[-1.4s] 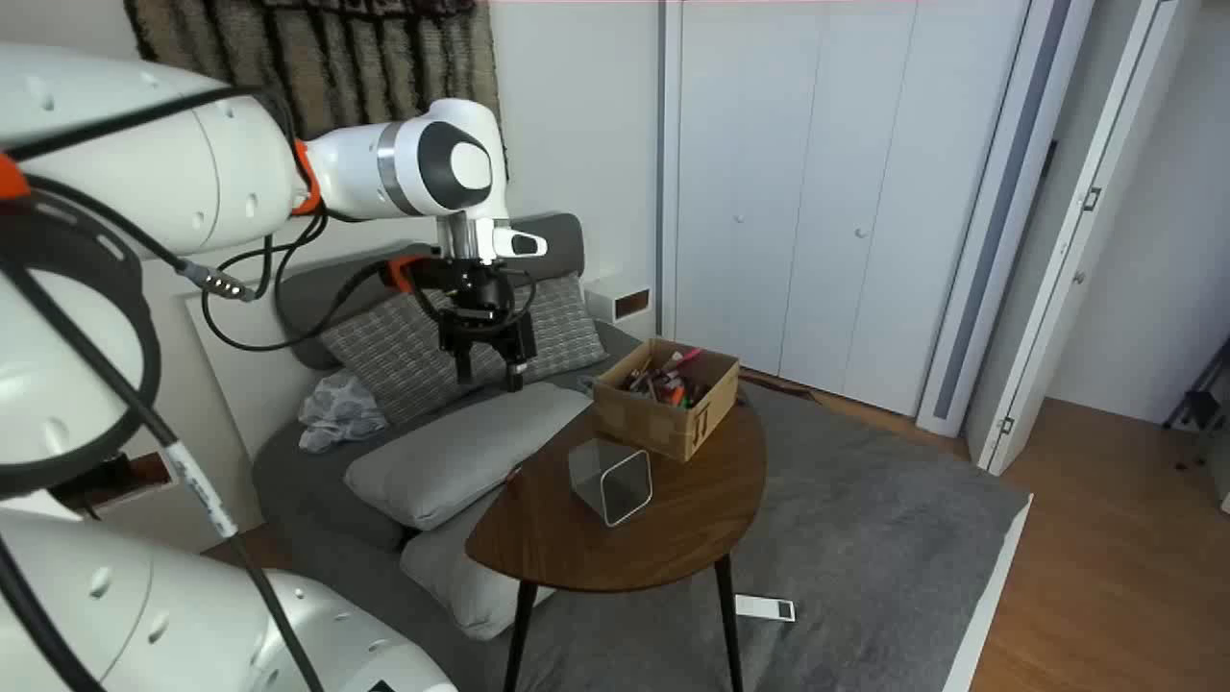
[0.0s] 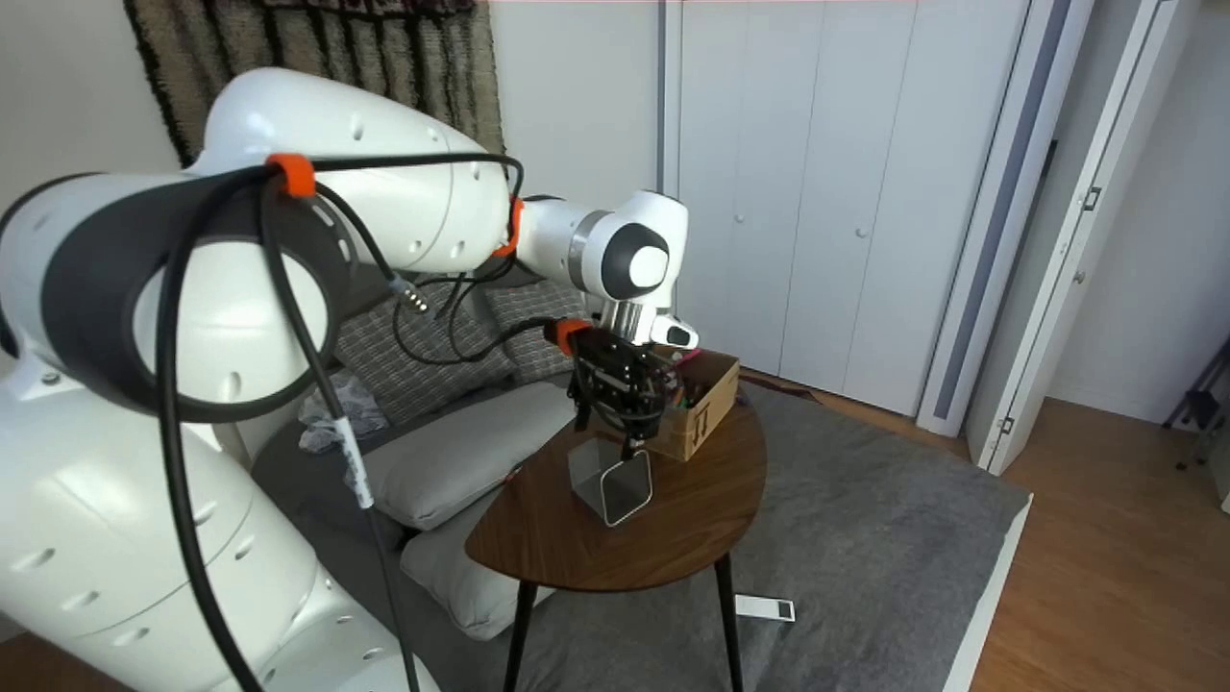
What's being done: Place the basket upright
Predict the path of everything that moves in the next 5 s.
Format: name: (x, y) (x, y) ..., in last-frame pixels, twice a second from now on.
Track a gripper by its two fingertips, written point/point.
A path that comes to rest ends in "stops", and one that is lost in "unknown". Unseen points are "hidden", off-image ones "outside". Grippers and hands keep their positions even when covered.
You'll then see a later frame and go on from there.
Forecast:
gripper: (626, 458)/(583, 432) (616, 465)/(583, 424) (623, 476)/(596, 432) (607, 467)/(594, 441) (600, 440)/(599, 439) (614, 453)/(606, 441) (610, 474)/(592, 436) (591, 469)/(580, 429) (586, 456)/(583, 441) (594, 448)/(593, 445) (587, 463)/(585, 461)

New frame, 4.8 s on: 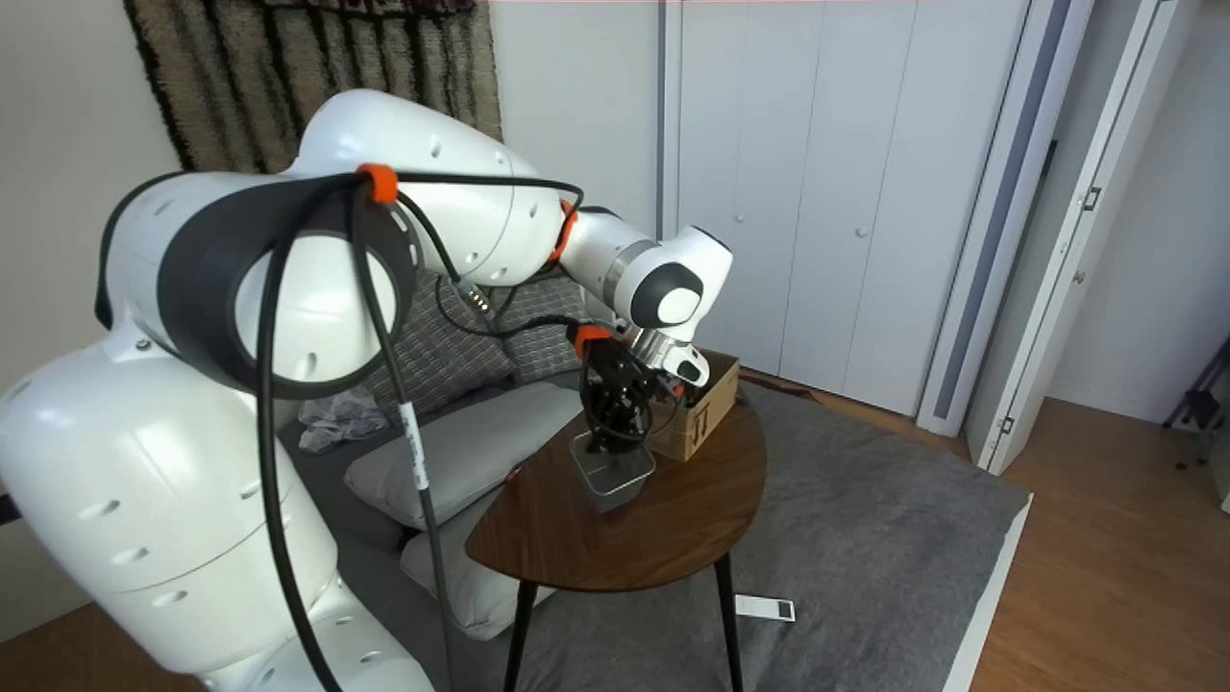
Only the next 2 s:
silver mesh basket: (611, 471) (605, 488) (607, 498) stops
gripper: (594, 456)/(592, 454) (590, 478)/(581, 472) (616, 469)/(584, 462) (631, 411)/(587, 404) (638, 385)/(592, 371)

